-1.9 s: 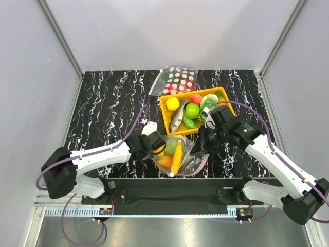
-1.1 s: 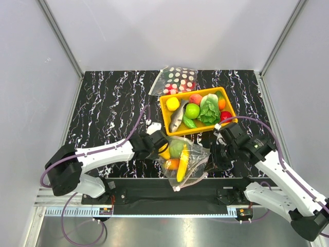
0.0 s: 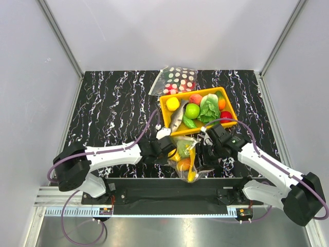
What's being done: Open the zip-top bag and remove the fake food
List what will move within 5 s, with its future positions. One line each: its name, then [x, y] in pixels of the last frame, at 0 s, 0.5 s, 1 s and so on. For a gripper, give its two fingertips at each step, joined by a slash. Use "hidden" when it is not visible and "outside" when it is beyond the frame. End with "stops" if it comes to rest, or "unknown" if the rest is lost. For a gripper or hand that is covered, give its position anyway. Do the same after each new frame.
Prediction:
clear zip-top bag with pink zipper: [188, 160] [188, 161] [186, 161] [186, 160] [188, 160] [189, 160] [185, 160] [179, 160] [173, 160] stops
yellow toy banana: [192, 164] [190, 168] [187, 169] [189, 166] [192, 166] [194, 167] [190, 166] [183, 166] [178, 165] stops
pale green round toy vegetable: [185, 148] [187, 149] [187, 149] [186, 148] [186, 149] [185, 149] [181, 148] [175, 147] [171, 146] stops
orange-red toy mango: [185, 165] [184, 166] [181, 166] [183, 165] [185, 165] [186, 165] [180, 164] [173, 163] [167, 162] stops
yellow toy pear: [174, 154] [174, 153] [173, 151] [174, 152] [176, 154] [176, 153] [171, 152] [164, 150] [157, 150] stops
robot's left gripper: [164, 160]/[164, 160] [166, 160]/[166, 160] [163, 156]/[163, 156] [167, 160]/[167, 160] [169, 164]/[169, 164] [171, 163]/[171, 163] [152, 154]/[152, 154] [143, 152]/[143, 152] [139, 152]/[152, 152] [166, 151]/[178, 156] [171, 162]/[183, 169]
robot's right gripper: [193, 170]/[200, 170] [194, 175]/[201, 176] [190, 181]/[199, 182] [187, 173]/[196, 174] [188, 169]/[198, 170] [189, 172]/[199, 173] [190, 168]/[195, 168] [188, 166]/[193, 167] [181, 168]/[187, 168] [182, 167]/[189, 167] [184, 168]/[191, 168]

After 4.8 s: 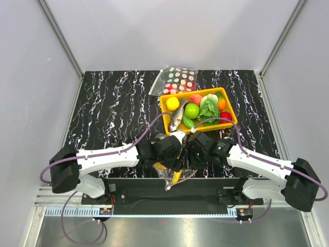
clear zip-top bag with pink zipper: [172, 161] [173, 161] [175, 159] [172, 158] [169, 158] [160, 157] [159, 155] [165, 154] [170, 154] [171, 153] [170, 151]
yellow toy banana: [178, 166] [179, 166] [181, 166] [176, 165] [170, 165] [164, 164] [164, 161] [173, 156] [180, 153] [182, 149] [181, 147]
pale green round toy vegetable: [171, 145] [171, 145] [173, 145] [171, 145] [169, 144] [162, 141] [161, 141] [162, 143] [166, 144] [166, 142] [164, 141]
orange-red toy mango: [166, 163] [167, 163] [167, 162] [164, 161] [160, 160] [155, 158] [155, 156] [163, 156] [168, 157] [168, 156] [166, 155]
yellow toy pear: [158, 151] [160, 150] [160, 153] [158, 152] [155, 152] [148, 149] [147, 149] [151, 151] [156, 154] stops
robot's left gripper: [170, 160]/[182, 167] [178, 169]/[178, 169] [182, 160]/[182, 160] [178, 159]/[178, 159] [171, 158]/[171, 158] [163, 159]/[163, 159] [160, 160]/[160, 160] [162, 157]/[162, 157] [171, 154]/[174, 154] [173, 160]/[180, 160] [175, 164]/[180, 165]
robot's right gripper: [184, 168]/[191, 168] [185, 169]/[192, 169] [183, 167]/[190, 167] [177, 166]/[185, 166] [169, 164]/[178, 164] [162, 165]/[171, 166] [159, 166]/[165, 167] [171, 158]/[176, 158] [182, 155]/[187, 156] [181, 151]/[186, 152] [179, 148]/[184, 148]

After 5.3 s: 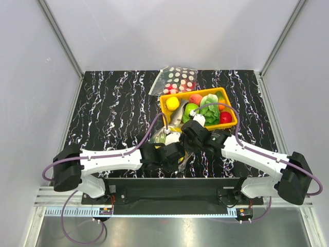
clear zip-top bag with pink zipper: [169, 150] [168, 151] [165, 150] [166, 150] [161, 149] [160, 150] [160, 152] [160, 153] [159, 151] [162, 152] [173, 154]
yellow toy banana: [181, 146] [184, 150] [183, 150] [186, 155] [181, 158] [179, 158] [177, 158] [175, 158] [170, 154] [167, 148] [164, 135]
pale green round toy vegetable: [163, 140] [169, 141] [171, 141] [173, 143] [169, 143] [168, 144] [167, 145] [166, 146] [166, 146] [171, 147] [180, 149]
orange-red toy mango: [165, 154] [166, 154] [163, 153] [163, 152] [159, 151] [159, 153] [158, 156] [158, 157] [157, 156] [161, 157] [174, 157]
yellow toy pear: [157, 152] [155, 155] [153, 154] [155, 154] [151, 153] [150, 154] [150, 154] [150, 155] [149, 154] [154, 156] [170, 162]
robot's left gripper: [177, 166]/[177, 166] [176, 159]/[176, 159] [170, 147]/[170, 147] [164, 141]/[164, 141] [157, 140]/[157, 140] [152, 138]/[152, 138] [158, 134]/[158, 134] [147, 144]/[157, 142] [144, 146]/[156, 144] [154, 149]/[166, 148] [162, 152]/[164, 152]
robot's right gripper: [180, 146]/[185, 147] [182, 153]/[187, 153] [183, 154]/[189, 155] [187, 159]/[192, 159] [181, 160]/[186, 160] [183, 163]/[187, 162] [182, 164]/[187, 163] [176, 162]/[180, 161] [170, 158]/[174, 157] [167, 154]/[171, 153] [162, 140]/[166, 140]

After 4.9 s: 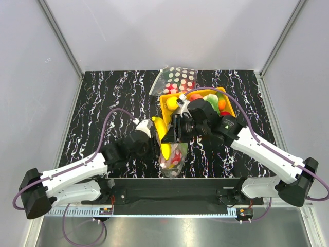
clear zip-top bag with pink zipper: [172, 154] [175, 153] [180, 150] [188, 145] [195, 145] [200, 145] [200, 145] [200, 145] [196, 147] [184, 152] [174, 155]
yellow toy banana: [163, 136] [168, 129] [176, 120] [187, 112] [196, 111] [203, 110] [200, 111] [197, 112] [198, 106] [203, 100] [205, 105]
pale green round toy vegetable: [180, 149] [183, 147] [187, 143] [191, 138] [195, 137] [198, 136] [199, 137] [199, 138] [195, 141] [185, 149] [178, 155]
orange-red toy mango: [174, 157] [177, 155] [181, 152] [188, 149] [196, 148] [203, 148] [203, 148] [204, 148] [200, 150] [181, 155] [165, 157]
yellow toy pear: [170, 162] [173, 163] [179, 162] [186, 158] [191, 158] [194, 158] [195, 159] [195, 160] [191, 162] [173, 163] [155, 161]
robot's left gripper: [161, 151]/[164, 151] [164, 152]/[164, 152] [168, 152]/[168, 152] [179, 148]/[179, 148] [188, 148]/[188, 148] [192, 149]/[192, 149] [192, 152]/[192, 152] [192, 152]/[192, 152] [189, 154]/[189, 154] [170, 156]/[170, 156] [154, 146]/[154, 146]
robot's right gripper: [163, 141]/[167, 141] [163, 139]/[167, 139] [175, 123]/[179, 124] [190, 117]/[194, 119] [202, 117]/[206, 119] [200, 113]/[206, 117] [199, 105]/[205, 109] [196, 112]/[203, 115] [195, 113]/[200, 115] [204, 97]/[208, 99] [204, 106]/[209, 108]

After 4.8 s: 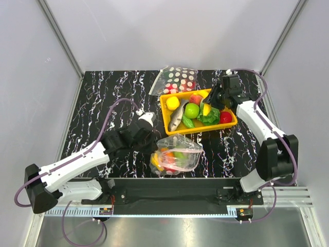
yellow toy banana: [206, 102] [204, 110] [205, 113] stops
pale green round toy vegetable: [179, 154] [176, 155] [176, 156] [176, 157] [176, 157] [176, 157] [176, 155] [176, 150] stops
orange-red toy mango: [166, 156] [163, 157] [163, 158] [163, 159] [163, 159] [163, 159] [164, 159] [167, 161] [169, 164] [170, 166] [170, 167]
yellow toy pear: [157, 161] [153, 161] [154, 160] [155, 158] [155, 157] [155, 157] [156, 158] [160, 162] [162, 165] [163, 166] [162, 168]
robot's left gripper: [157, 148]/[157, 148] [155, 146]/[155, 146] [161, 146]/[161, 146] [162, 146]/[162, 146] [165, 146]/[165, 146] [167, 146]/[167, 146] [165, 145]/[165, 145] [168, 149]/[168, 149] [172, 155]/[172, 155] [168, 155]/[170, 156] [157, 160]/[164, 161]
robot's right gripper: [205, 102]/[209, 104] [204, 111]/[208, 113] [200, 109]/[210, 113] [204, 100]/[216, 104] [198, 109]/[207, 109] [181, 162]/[185, 158] [176, 165]/[182, 162] [177, 155]/[183, 152] [176, 154]/[183, 151] [174, 157]/[181, 154] [174, 157]/[180, 155]

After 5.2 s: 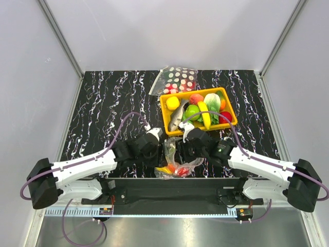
clear zip-top bag with pink zipper: [176, 160] [177, 161] [178, 162] [177, 163] [176, 164] [175, 165] [174, 167] [172, 169] [172, 169] [168, 170] [165, 170]
pale green round toy vegetable: [176, 149] [176, 150] [176, 151] [176, 152] [176, 152] [175, 153] [174, 154] [173, 155] [172, 156] [170, 157] [167, 158]
orange-red toy mango: [172, 168] [175, 169] [178, 170] [178, 170] [176, 171] [175, 173] [172, 175] [166, 177] [163, 178] [159, 178] [156, 178]
yellow toy pear: [164, 169] [166, 164] [168, 160] [167, 160] [166, 160] [166, 160] [165, 159] [162, 159] [161, 159] [158, 159] [155, 160]
robot's left gripper: [160, 163]/[167, 164] [166, 166]/[167, 166] [167, 166]/[167, 166] [165, 167]/[165, 167] [164, 167]/[164, 167] [165, 167]/[165, 167] [162, 168]/[162, 168] [158, 167]/[158, 167] [160, 167]/[160, 167] [156, 169]/[156, 169] [150, 169]/[150, 169]
robot's right gripper: [173, 159]/[179, 157] [173, 170]/[179, 165] [175, 169]/[184, 164] [181, 160]/[191, 157] [179, 165]/[188, 162] [173, 174]/[180, 169] [167, 177]/[175, 170] [166, 176]/[167, 175] [172, 174]/[172, 174] [164, 179]/[168, 175] [156, 184]/[163, 175]

